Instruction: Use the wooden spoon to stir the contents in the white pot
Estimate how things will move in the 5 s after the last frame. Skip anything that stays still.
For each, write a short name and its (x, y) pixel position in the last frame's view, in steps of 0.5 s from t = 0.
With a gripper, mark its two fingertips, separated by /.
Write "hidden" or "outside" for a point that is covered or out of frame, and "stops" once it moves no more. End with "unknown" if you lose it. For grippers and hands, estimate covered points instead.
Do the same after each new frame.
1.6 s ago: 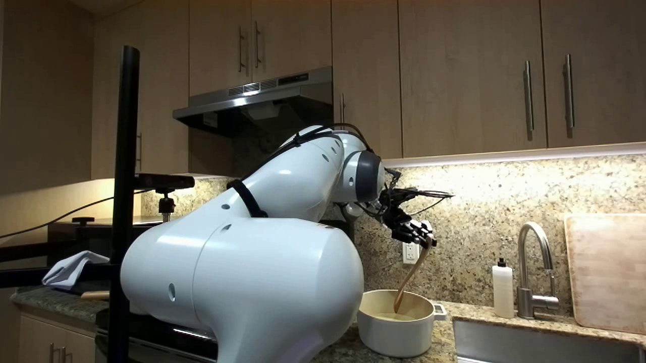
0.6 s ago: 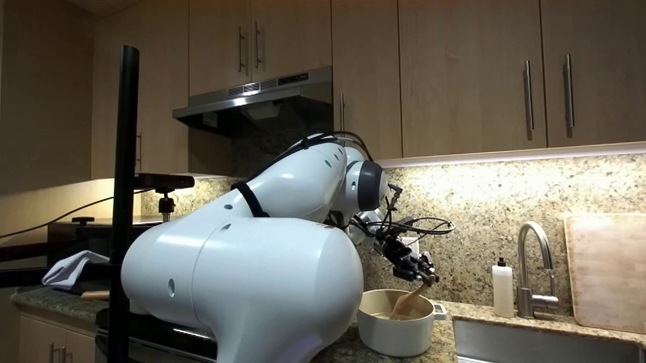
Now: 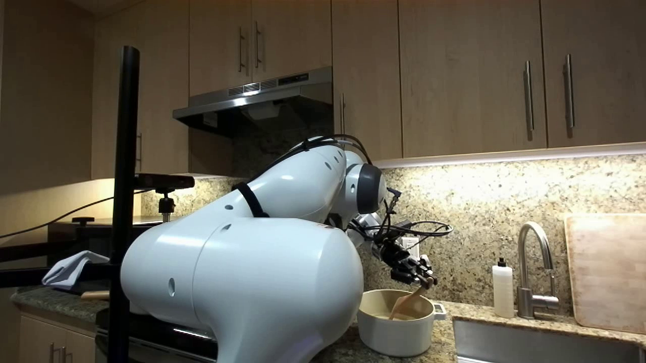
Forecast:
wooden spoon: (409, 300) (423, 302) (430, 302) (420, 302) (409, 302) (412, 304) (421, 305) (422, 306) (407, 306) (399, 304) (399, 300)
gripper: (436, 282)/(430, 286) (448, 278)/(441, 282) (459, 277)/(452, 281) (447, 280)/(439, 284) (433, 287)/(427, 290) (434, 288)/(427, 291) (459, 287)/(452, 291) (458, 289)/(450, 293) (440, 292)/(433, 296) (424, 293)/(418, 297) (425, 281)/(419, 285)

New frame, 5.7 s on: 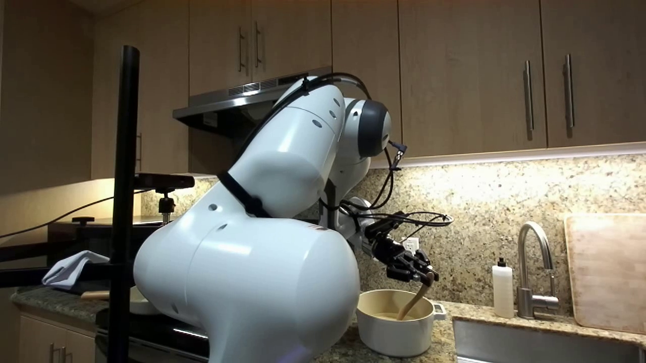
wooden spoon: (415, 299) (408, 302) (410, 302) (413, 302) (429, 304) (428, 302) (417, 302) (408, 302) (421, 300) (426, 299) (415, 299)
gripper: (438, 278)/(431, 282) (434, 286)/(429, 291) (428, 285)/(423, 290) (438, 281)/(432, 286) (457, 282)/(451, 287) (453, 280)/(448, 286) (443, 282)/(437, 287) (435, 284)/(429, 290) (446, 278)/(441, 283) (453, 275)/(447, 281) (441, 279)/(435, 284)

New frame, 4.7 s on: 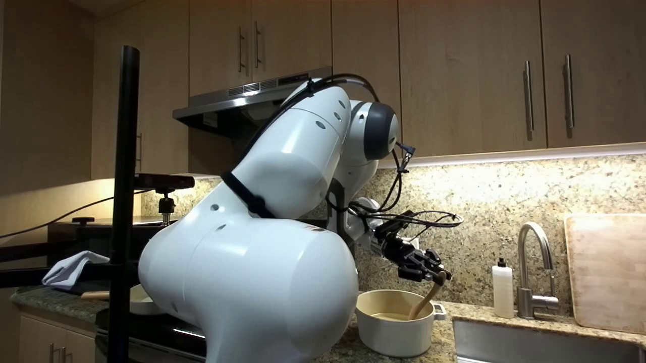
wooden spoon: (426, 299) (409, 299) (411, 299) (417, 299) (420, 299) (409, 299) (401, 300) (406, 299) (415, 296) (417, 298) (409, 300)
gripper: (450, 276)/(444, 281) (435, 280)/(429, 284) (430, 278)/(424, 281) (442, 273)/(436, 277) (448, 276)/(442, 280) (437, 281)/(431, 285) (429, 282)/(423, 286) (434, 280)/(428, 284) (451, 273)/(445, 278) (446, 275)/(440, 280) (436, 279)/(431, 285)

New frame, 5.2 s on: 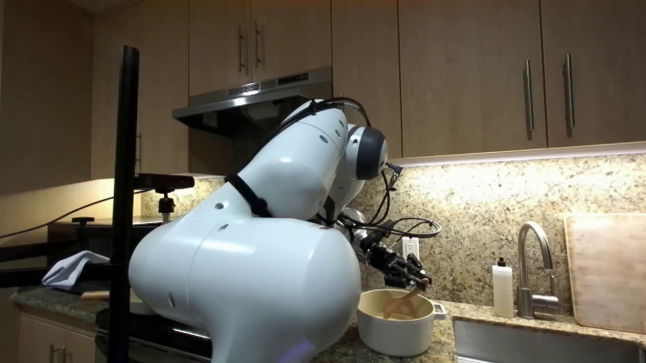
wooden spoon: (404, 300) (399, 300) (402, 300) (405, 298) (408, 297) (402, 298) (425, 310) (416, 316) stops
gripper: (431, 282)/(426, 287) (427, 283)/(422, 289) (439, 273)/(435, 279) (444, 270)/(439, 276) (432, 276)/(428, 283) (428, 275)/(423, 280) (443, 270)/(437, 279) (449, 270)/(434, 287) (433, 263)/(411, 279) (428, 257)/(397, 266) (439, 254)/(399, 256)

